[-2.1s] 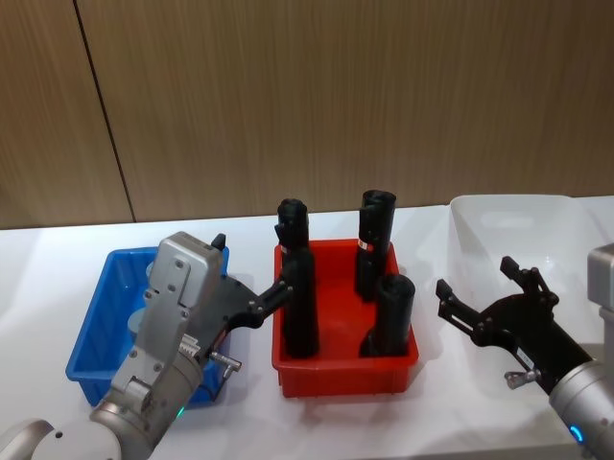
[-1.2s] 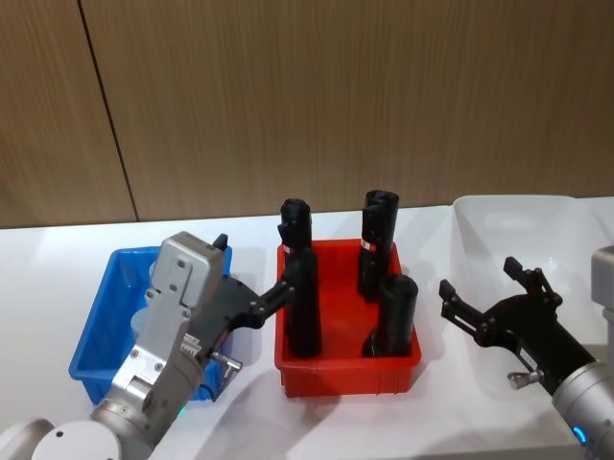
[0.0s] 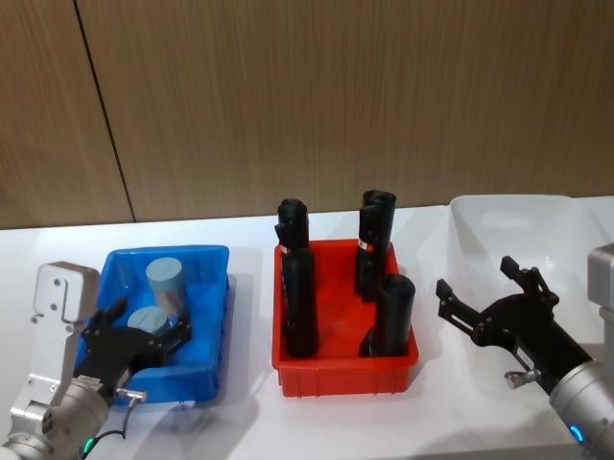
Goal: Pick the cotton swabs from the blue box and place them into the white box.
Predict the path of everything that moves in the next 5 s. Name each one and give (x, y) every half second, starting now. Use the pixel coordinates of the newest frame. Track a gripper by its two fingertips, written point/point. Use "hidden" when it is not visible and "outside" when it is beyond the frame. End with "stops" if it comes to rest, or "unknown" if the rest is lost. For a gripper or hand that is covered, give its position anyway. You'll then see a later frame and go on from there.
cotton swab jar with blue lid: (153, 337) (153, 337) (153, 337) (153, 337) (153, 337) (155, 332) (161, 315) (179, 294) (211, 295) (246, 305) (278, 316)
robot's left gripper: (123, 309)/(184, 320) (103, 325)/(163, 330) (104, 329)/(162, 333) (116, 329)/(172, 333) (125, 332)/(175, 335) (133, 331)/(169, 333) (137, 304)/(174, 311) (153, 278)/(190, 291) (187, 278)/(221, 297) (229, 290)/(256, 314) (260, 295)/(282, 322)

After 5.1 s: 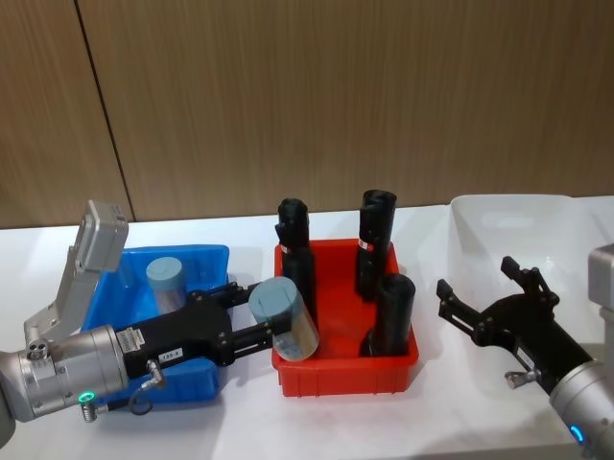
cotton swab jar with blue lid: (284, 318) (288, 319) (292, 320) (295, 320) (297, 320) (296, 320) (295, 320) (295, 320) (293, 321) (290, 322) (300, 316)
robot's left gripper: (263, 296)/(284, 323) (272, 296)/(292, 324) (275, 296)/(295, 324) (276, 296)/(295, 325) (276, 296)/(295, 324) (276, 296)/(295, 324) (276, 296)/(295, 324) (276, 296)/(295, 324) (276, 296)/(295, 324) (276, 296)/(295, 324) (270, 290)/(299, 333)
robot's right gripper: (441, 283)/(503, 261) (440, 283)/(502, 261) (428, 287)/(486, 259) (403, 308)/(452, 270) (370, 335)/(412, 289) (338, 350)/(378, 300) (306, 362)/(343, 309) (284, 363)/(321, 309) (275, 356)/(307, 310) (275, 348)/(299, 313) (276, 345)/(300, 310)

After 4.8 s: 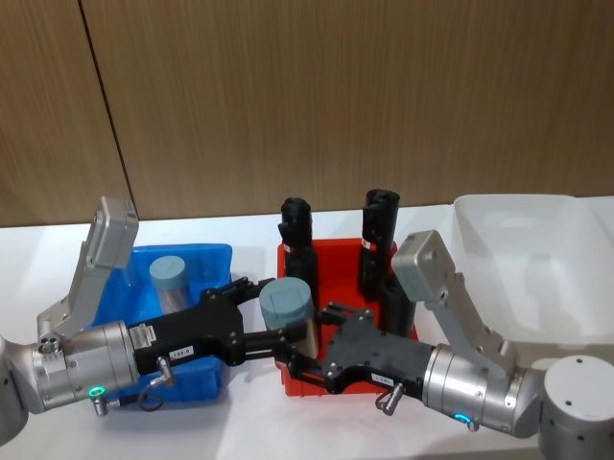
cotton swab jar with blue lid: (290, 321) (317, 309) (394, 271) (472, 234) (516, 241) (537, 279) (558, 317) (567, 333) stops
robot's left gripper: (272, 291)/(299, 330) (270, 290)/(299, 333) (270, 290)/(299, 333) (270, 290)/(299, 333) (270, 290)/(299, 333) (270, 290)/(299, 333) (270, 290)/(299, 333) (270, 288)/(305, 329) (265, 281)/(308, 320) (257, 271)/(306, 308) (244, 260)/(299, 294)
robot's right gripper: (272, 347)/(296, 312) (299, 333)/(324, 300) (373, 298)/(400, 270) (453, 250)/(484, 228) (512, 224)/(547, 209) (524, 237)/(559, 225) (516, 241)/(568, 224) (497, 252)/(551, 232) (468, 268)/(524, 247) (445, 280)/(505, 258) (441, 283)/(503, 261)

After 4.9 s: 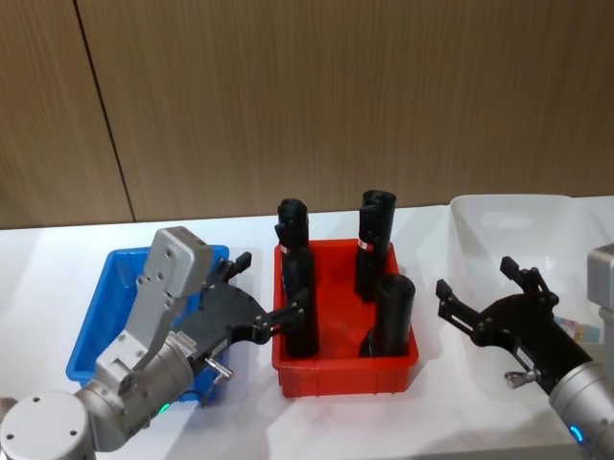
black garbage bag roll: (390, 318) (390, 318) (390, 318) (390, 318) (390, 318) (390, 318) (390, 318) (391, 307) (393, 293) (394, 279) (436, 218)
robot's left gripper: (247, 263)/(301, 297) (232, 251)/(291, 282) (222, 244)/(284, 273) stops
robot's right gripper: (441, 283)/(503, 261) (441, 283)/(503, 261) (441, 283)/(503, 261) (437, 286)/(498, 263) (414, 301)/(468, 275) (384, 307)/(434, 278) (373, 306)/(421, 278) (369, 304)/(404, 283) (372, 296)/(392, 284) (382, 258)/(400, 247) (431, 183)/(451, 172)

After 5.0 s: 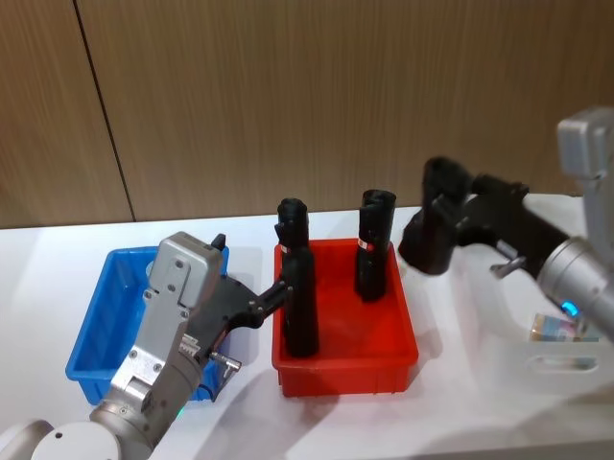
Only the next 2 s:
black garbage bag roll: (436, 218) (490, 192) (514, 216) (507, 244) (501, 267)
robot's right gripper: (431, 183)/(451, 172) (483, 158)/(504, 147) (506, 182)/(526, 174) (517, 196)/(546, 187) (512, 201)/(566, 185)

